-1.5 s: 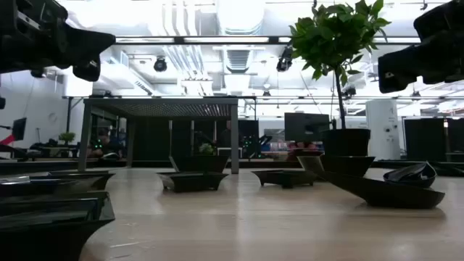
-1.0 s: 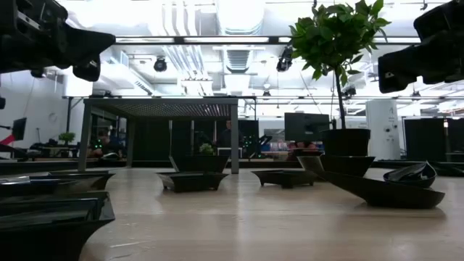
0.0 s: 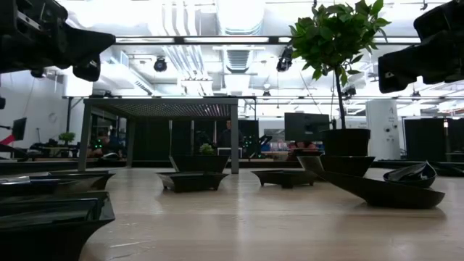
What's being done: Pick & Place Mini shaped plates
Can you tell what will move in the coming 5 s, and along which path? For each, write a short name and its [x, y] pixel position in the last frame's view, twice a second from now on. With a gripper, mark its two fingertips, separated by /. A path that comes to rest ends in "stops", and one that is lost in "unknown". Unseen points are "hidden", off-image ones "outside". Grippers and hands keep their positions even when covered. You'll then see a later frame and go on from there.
robot's right gripper: [382, 60]/[379, 62] [382, 60]/[379, 62] [380, 60]/[378, 61] [379, 45]/[377, 48] [367, 62]/[365, 65] [361, 53]/[351, 69] [336, 54]/[328, 67] [339, 100]/[331, 106] [353, 144]/[343, 146] [354, 167]/[346, 165] [348, 162]/[348, 162]

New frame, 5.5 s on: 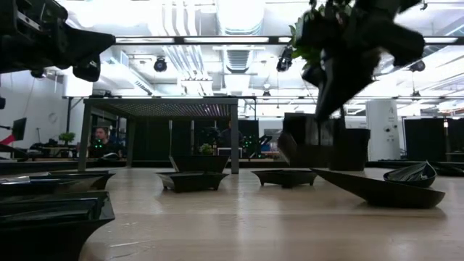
black square mini bowl: [310, 144] [274, 112] [238, 81] [207, 87] [209, 93] stops
robot's right gripper: [318, 120]/[318, 120] [280, 62]/[280, 62] [236, 52]/[236, 51] [207, 82]/[207, 82] [208, 89]/[208, 88] [205, 60]/[205, 58] [219, 45]/[215, 46] [212, 81]/[209, 81] [210, 139]/[207, 136] [204, 143]/[203, 141] [209, 152]/[207, 150]

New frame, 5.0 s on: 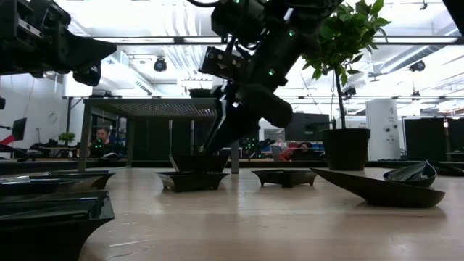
black square mini bowl: [199, 167] [199, 166] [200, 166] [200, 165] [200, 165] [199, 165] [198, 164] [196, 162] [190, 158] [184, 154] [183, 155]
robot's right gripper: [209, 152]/[207, 150] [210, 153]/[209, 152] [207, 150]/[206, 149] [206, 149]/[205, 149] [208, 153]/[208, 152] [211, 156]/[210, 155] [210, 155]/[210, 155] [201, 142]/[201, 142] [200, 137]/[200, 137] [192, 119]/[192, 119] [179, 102]/[179, 102]

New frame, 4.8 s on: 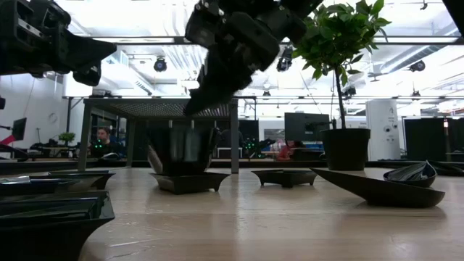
black square mini bowl: [182, 153] [183, 158] [185, 163] [186, 168] stops
robot's right gripper: [185, 112]/[185, 112] [188, 102]/[188, 102] [196, 133]/[192, 137] [191, 149]/[189, 151] [190, 150]/[188, 151] [189, 155]/[188, 156] [189, 156]/[189, 156] [188, 155]/[188, 155] [187, 152]/[185, 153] [187, 153]/[187, 153] [184, 150]/[184, 150]

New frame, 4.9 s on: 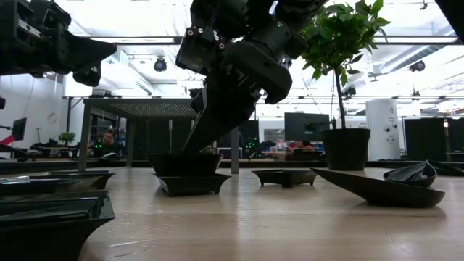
black square mini bowl: [185, 168] [180, 162] [174, 156] [171, 158] [172, 169] [172, 169] [172, 169] [172, 169] [172, 169] [171, 168] [170, 163]
robot's right gripper: [187, 153]/[187, 153] [179, 137]/[179, 137] [177, 131]/[177, 131] [171, 117]/[171, 117] [172, 95]/[172, 95] [176, 132]/[175, 134] [176, 150]/[174, 151] [176, 151]/[175, 152] [178, 154]/[178, 154] [179, 155]/[179, 155] [174, 140]/[174, 140]

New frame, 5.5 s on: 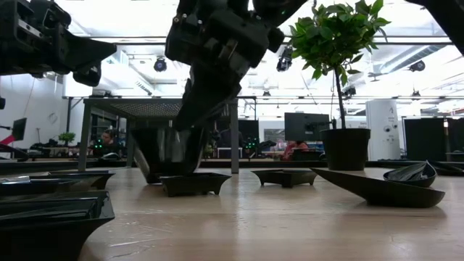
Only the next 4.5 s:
black footed square dish: [194, 184] [194, 184] [196, 185] [199, 185] [202, 185] stops
robot's right gripper: [177, 126]/[177, 126] [181, 118]/[181, 118] [187, 118]/[187, 118] [184, 116]/[184, 116] [184, 116]/[184, 116] [185, 115]/[184, 119] [186, 118]/[183, 124] [185, 122]/[181, 128] [184, 128]/[182, 133] [185, 130]/[183, 133]

